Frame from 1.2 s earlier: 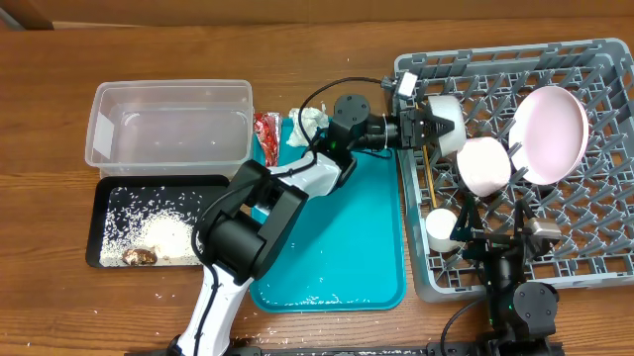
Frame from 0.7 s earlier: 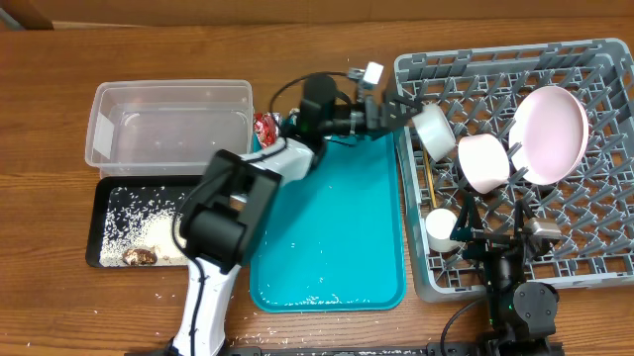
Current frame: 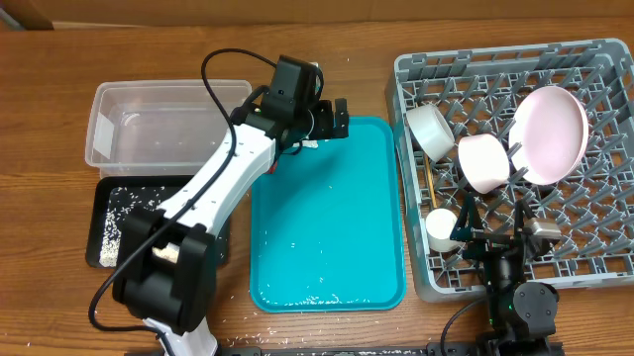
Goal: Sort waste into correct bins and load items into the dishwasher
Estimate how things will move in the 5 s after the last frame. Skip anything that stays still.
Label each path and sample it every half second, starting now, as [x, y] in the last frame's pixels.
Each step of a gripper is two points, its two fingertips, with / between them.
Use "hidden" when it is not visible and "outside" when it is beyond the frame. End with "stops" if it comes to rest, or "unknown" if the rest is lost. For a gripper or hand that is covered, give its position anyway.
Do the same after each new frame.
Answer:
crumpled white napkin: [307, 127] hidden hidden [227, 135] [222, 141] [220, 141] [218, 141] hidden hidden hidden [220, 142]
red wrapper: [267, 139] hidden hidden [267, 139] [267, 139] [268, 140] [270, 144] [250, 138] [234, 133] [219, 128] [209, 125]
robot's left gripper: [302, 121]/[346, 117] [292, 126]/[329, 127] [319, 136]/[320, 136] [231, 119]/[240, 117] [253, 116]/[298, 115] [264, 146]/[296, 144] [285, 153]/[285, 153] [241, 128]/[241, 128] [189, 147]/[229, 132] [170, 161]/[232, 143] [177, 164]/[240, 149]

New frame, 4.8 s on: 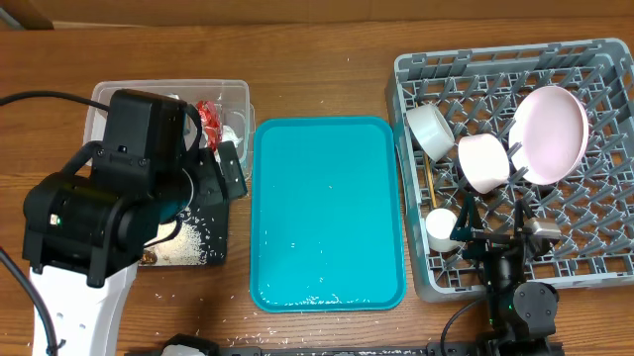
robot's left gripper: [174, 184]/[237, 166] [172, 120]/[241, 123] [167, 161]/[233, 173] [171, 197]/[231, 204] [185, 204]/[239, 210] stops

